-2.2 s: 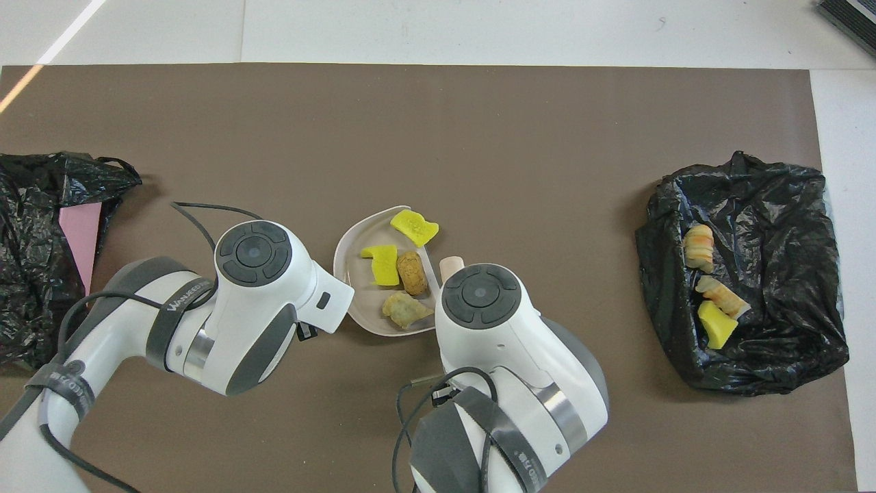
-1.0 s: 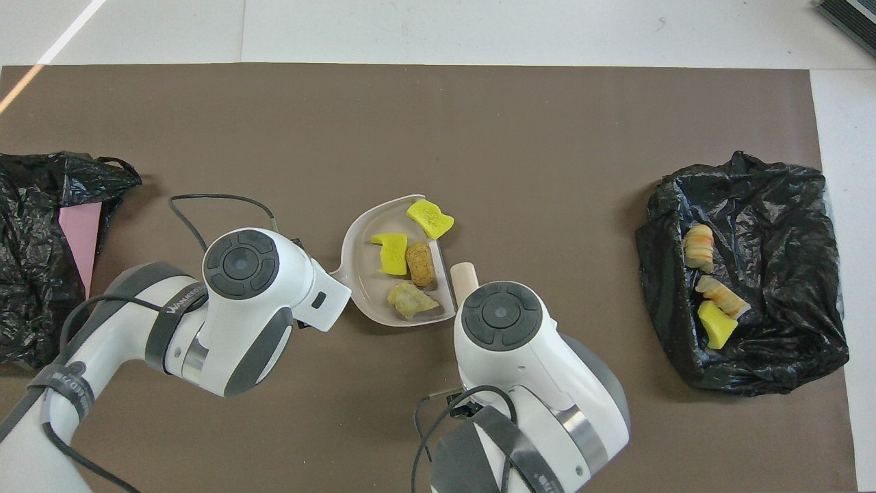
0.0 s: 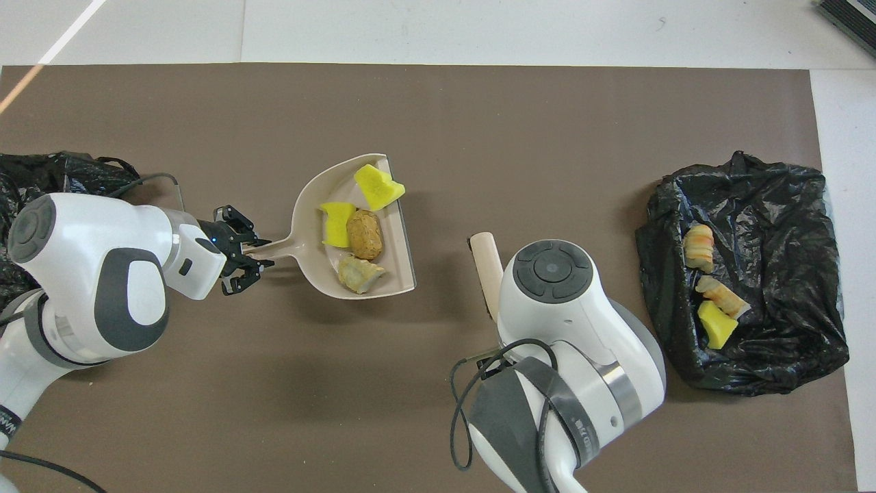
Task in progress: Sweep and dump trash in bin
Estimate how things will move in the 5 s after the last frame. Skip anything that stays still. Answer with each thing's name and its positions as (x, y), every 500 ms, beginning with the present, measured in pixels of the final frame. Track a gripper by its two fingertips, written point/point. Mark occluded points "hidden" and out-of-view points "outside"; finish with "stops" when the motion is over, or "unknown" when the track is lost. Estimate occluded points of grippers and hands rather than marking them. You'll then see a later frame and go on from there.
beige dustpan: (344, 230) (314, 215) (233, 215) (122, 240) (48, 262) (9, 268) (3, 230) hidden hidden hidden (64, 238)
beige hand brush: (498, 310) (456, 372) (436, 415) (429, 423) stops
yellow sponge chunk: (379, 186) (328, 173) (255, 170) (153, 196) (68, 221) (4, 236) hidden hidden (3, 214) (3, 214) hidden
notched yellow sponge piece: (337, 223) (304, 207) (225, 203) (117, 226) hidden hidden hidden hidden hidden hidden hidden
brown nugget: (364, 233) (330, 221) (252, 219) (147, 245) hidden hidden hidden (37, 273) (37, 273) (37, 273) hidden
pale greenish food scrap: (360, 274) (325, 264) (239, 263) (126, 285) hidden hidden hidden (10, 299) (10, 299) (10, 299) hidden
robot's left gripper: (269, 261)/(267, 244) (239, 243)/(237, 225) (139, 230)/(140, 210) (17, 241)/(21, 220) outside outside outside outside outside outside outside
robot's right gripper: (529, 371)/(514, 376) (474, 447)/(458, 449) (448, 492)/(432, 492) outside outside (444, 492)/outside (444, 472)/(413, 473) (537, 403)/(488, 398) (704, 307)/(628, 308) (778, 255)/(694, 250) (792, 237)/(709, 229)

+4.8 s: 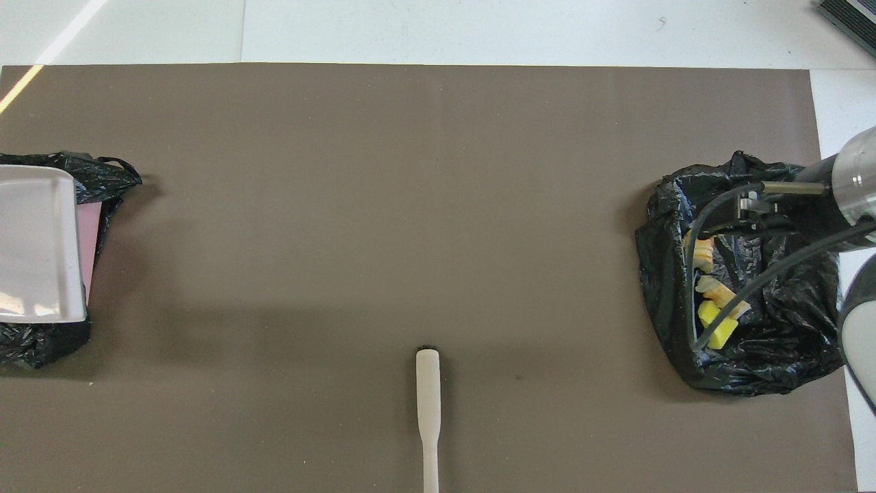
beige dustpan: (30, 244) (142, 226) (239, 215) (353, 202) (410, 213) (434, 227) stops
robot's left gripper: outside (27, 274)/(17, 254) (162, 287)/(145, 273) (332, 276)/(313, 271) (401, 280)/(383, 277) (437, 296)/(418, 294) (403, 258)/(352, 260) (310, 212)/(259, 225) (214, 181)/(159, 184) (130, 196)/(65, 199) (84, 221)/(11, 226)
robot's right gripper: (787, 236)/(703, 229) (809, 241)/(726, 230) (813, 252)/(730, 240) (815, 256)/(732, 245) (817, 256)/(734, 244) (817, 256)/(734, 245) (816, 257)/(734, 245) (817, 257)/(734, 245) (817, 256)/(734, 244) (819, 256)/(736, 243) (825, 256)/(742, 242)

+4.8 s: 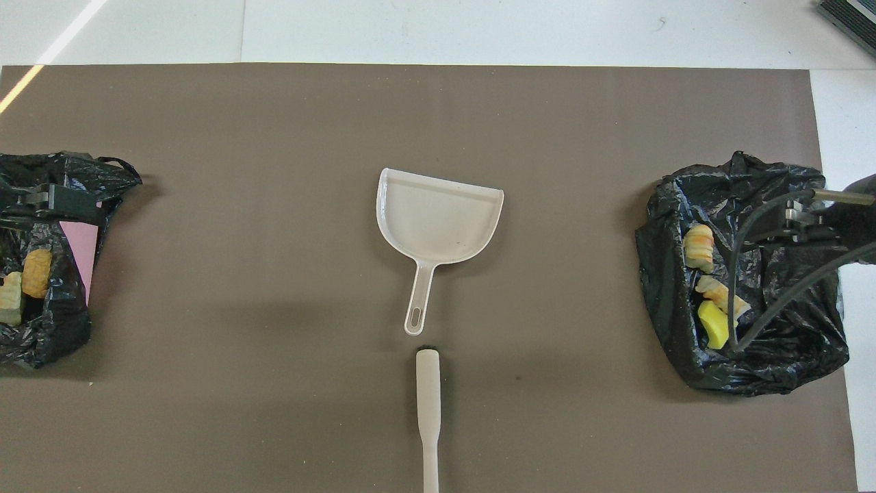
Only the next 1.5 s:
robot's left gripper: (95, 216)/(25, 221) (61, 234)/outside (67, 239)/outside (70, 240)/outside

